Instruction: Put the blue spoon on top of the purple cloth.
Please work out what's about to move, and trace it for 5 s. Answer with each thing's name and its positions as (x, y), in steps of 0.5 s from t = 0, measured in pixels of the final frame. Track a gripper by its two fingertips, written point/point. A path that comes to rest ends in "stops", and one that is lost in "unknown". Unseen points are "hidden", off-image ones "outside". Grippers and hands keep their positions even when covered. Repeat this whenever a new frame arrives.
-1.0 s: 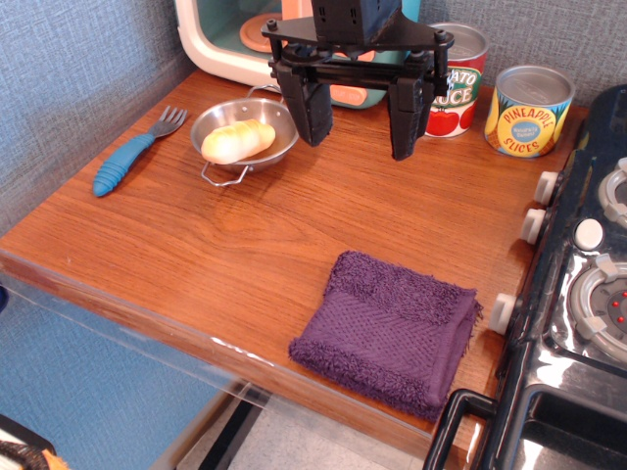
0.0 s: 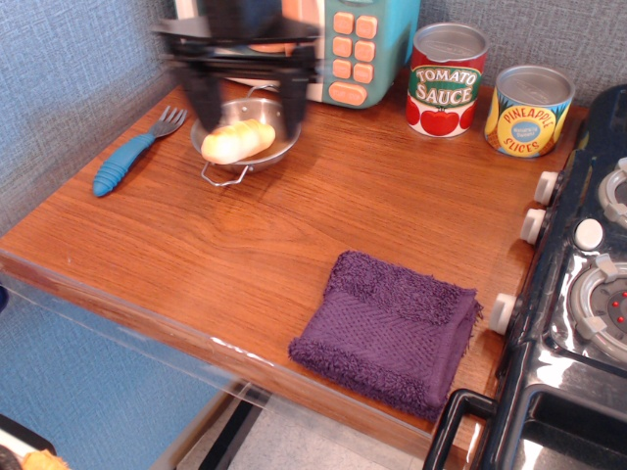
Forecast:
blue-handled fork: (137, 150) (137, 150) (137, 150) (138, 151) (142, 156) (144, 164) (124, 87) (210, 150) (355, 277) (372, 304) (376, 308)
black robot gripper: (211, 131)/(292, 138) (120, 134)/(183, 145) (106, 147)/(159, 160) (110, 153)/(157, 166) (119, 163)/(155, 175) (123, 172)/(154, 183) (96, 99)/(134, 107) (177, 161)/(222, 172) (328, 296)/(377, 308) (336, 306)/(393, 320) (246, 237)/(334, 255)

